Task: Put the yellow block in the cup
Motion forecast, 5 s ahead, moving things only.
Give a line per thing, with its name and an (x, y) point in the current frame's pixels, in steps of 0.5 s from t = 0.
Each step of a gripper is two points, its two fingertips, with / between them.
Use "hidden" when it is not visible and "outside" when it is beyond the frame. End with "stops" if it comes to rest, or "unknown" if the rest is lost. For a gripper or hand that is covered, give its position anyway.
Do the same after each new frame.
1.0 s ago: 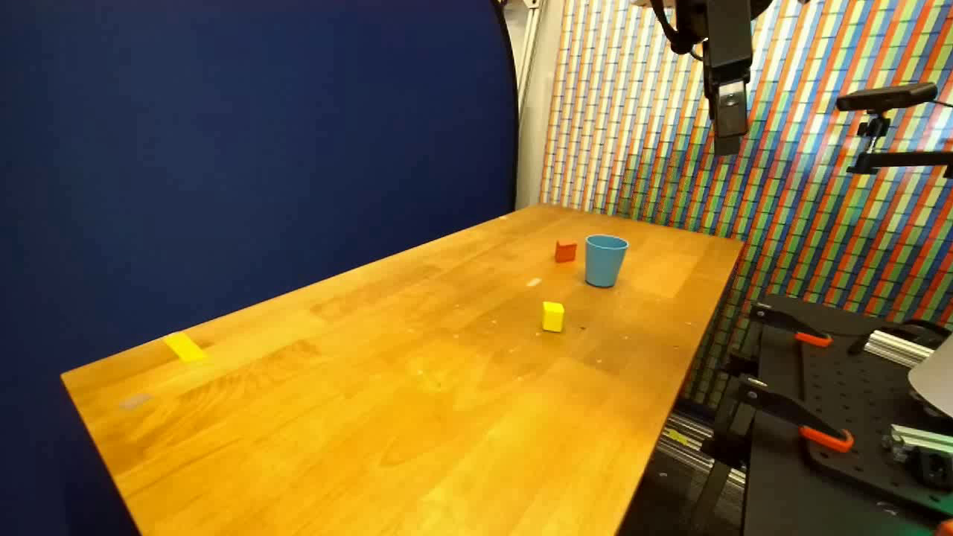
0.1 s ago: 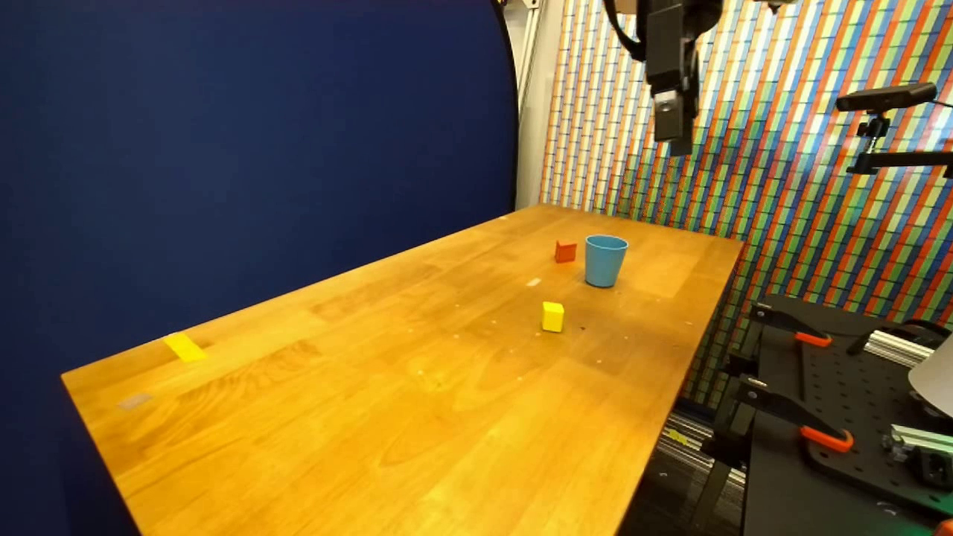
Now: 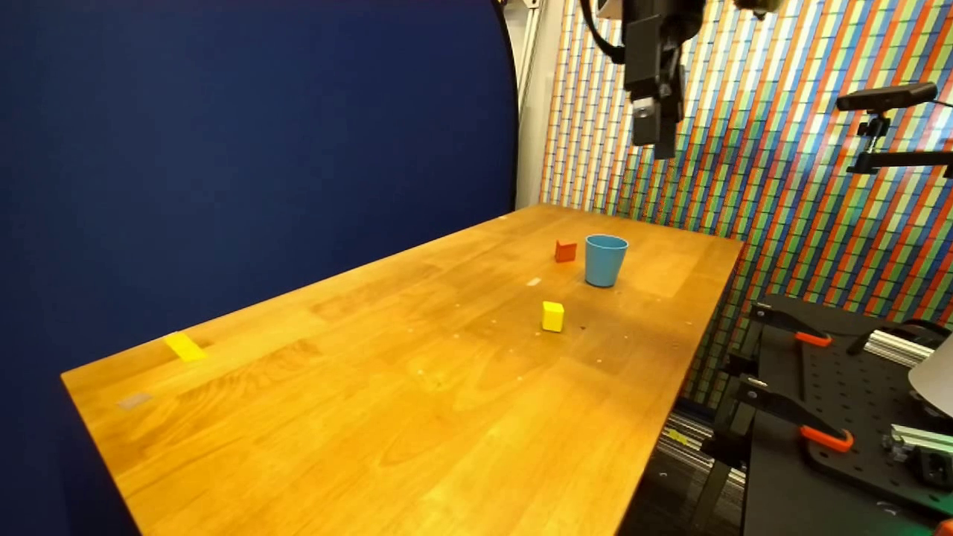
yellow block: (552, 317) (552, 317) (552, 317) (552, 317) (552, 317) (551, 306) (562, 253) (594, 222) (618, 219) (612, 215) hidden
gripper: (662, 160)/(645, 148) (579, 226)/(541, 226) (556, 286)/(513, 293) (565, 308)/(518, 314) (567, 329)/(530, 332) (561, 323)/(541, 324) (567, 259)/(548, 258) (605, 234)/(585, 232) (632, 232)/(613, 229) (621, 226)/(604, 223) (624, 233)/(581, 226)

